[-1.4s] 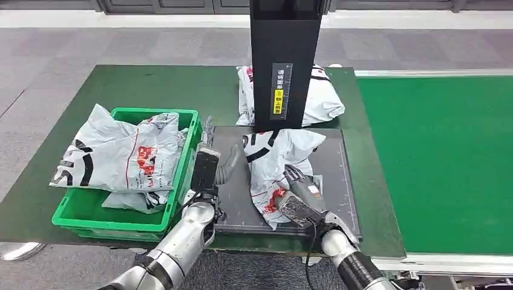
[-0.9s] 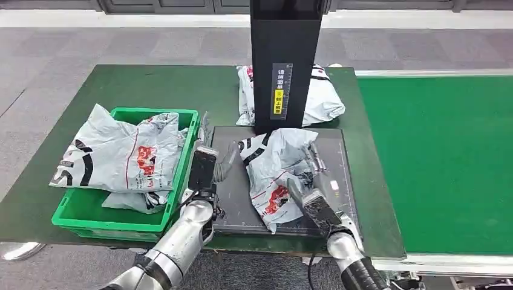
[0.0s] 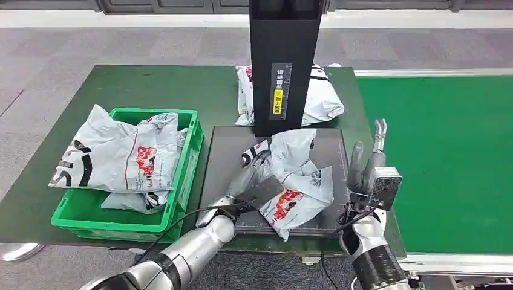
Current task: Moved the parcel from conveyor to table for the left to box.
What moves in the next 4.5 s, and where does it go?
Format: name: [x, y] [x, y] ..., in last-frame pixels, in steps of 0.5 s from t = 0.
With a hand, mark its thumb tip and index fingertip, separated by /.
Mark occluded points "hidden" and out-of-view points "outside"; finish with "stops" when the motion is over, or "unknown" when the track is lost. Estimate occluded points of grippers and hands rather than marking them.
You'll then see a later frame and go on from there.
crumpled grey plastic parcel: [290, 181] [295, 186] [289, 159] [257, 109] [200, 94] [145, 90] [111, 118] [132, 104] stops
left robot hand: [270, 170]/[265, 151] [280, 182]/[276, 168] [271, 163]/[261, 146] [241, 126]/[225, 107] [198, 118]/[175, 95] [154, 120]/[126, 96] [115, 152]/[85, 136] [99, 144]/[63, 117] [81, 146]/[40, 119] [119, 127]/[91, 119]
right robot hand: [358, 143]/[378, 120] [356, 138]/[374, 114] [357, 142]/[374, 121] [368, 149]/[385, 129] [376, 159]/[393, 139] [384, 168]/[399, 147] [386, 171]/[400, 149] [389, 168]/[402, 148] [390, 171]/[403, 152] [384, 173]/[401, 152]

